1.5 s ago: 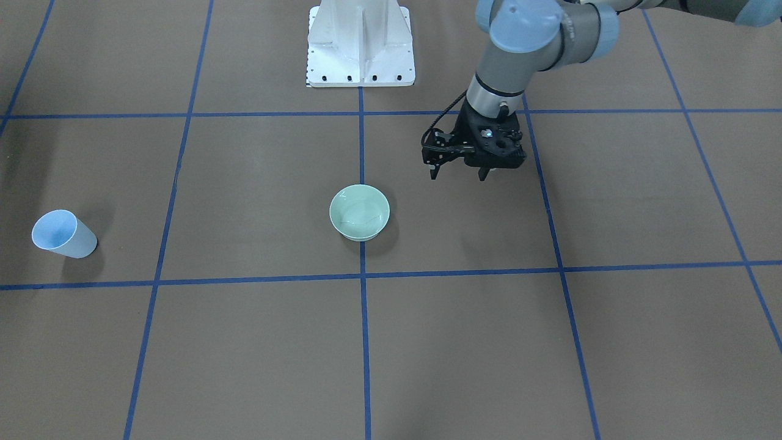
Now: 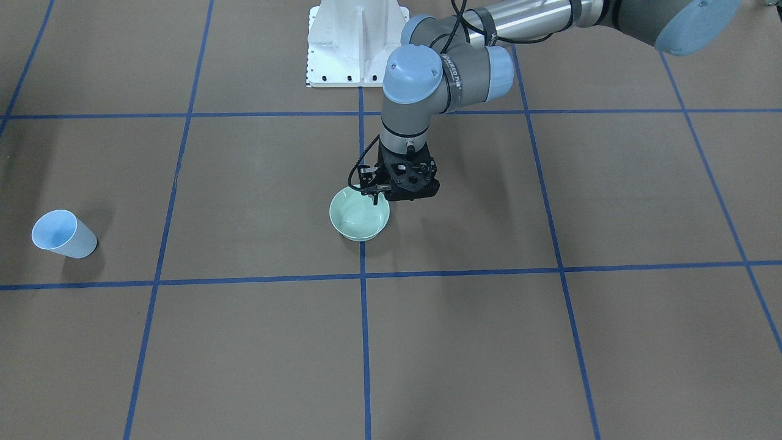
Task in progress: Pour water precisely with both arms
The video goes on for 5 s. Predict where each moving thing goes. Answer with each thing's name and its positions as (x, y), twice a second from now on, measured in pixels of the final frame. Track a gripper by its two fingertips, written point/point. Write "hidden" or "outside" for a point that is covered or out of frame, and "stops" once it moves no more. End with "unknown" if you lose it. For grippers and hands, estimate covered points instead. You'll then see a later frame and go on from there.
pale green bowl: (359, 213) (359, 213) (359, 209) (359, 206) (442, 204) (531, 202) (561, 205) (590, 208) (618, 211) stops
robot's left gripper: (404, 203)/(380, 206) (399, 206)/(384, 208) (391, 207)/(385, 208) (389, 205)/(388, 205) (451, 217)/(450, 216) (560, 211)/(559, 210) (624, 204)/(623, 203) (641, 208)/(640, 207) (665, 223)/(647, 214) (740, 229)/(694, 211) outside

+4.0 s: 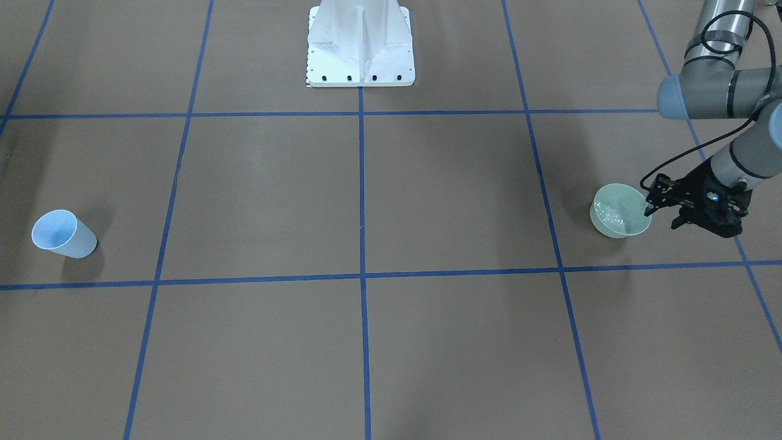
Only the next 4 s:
robot's left gripper: (670, 224)/(649, 214) (747, 228)/(700, 210) outside outside outside outside stops

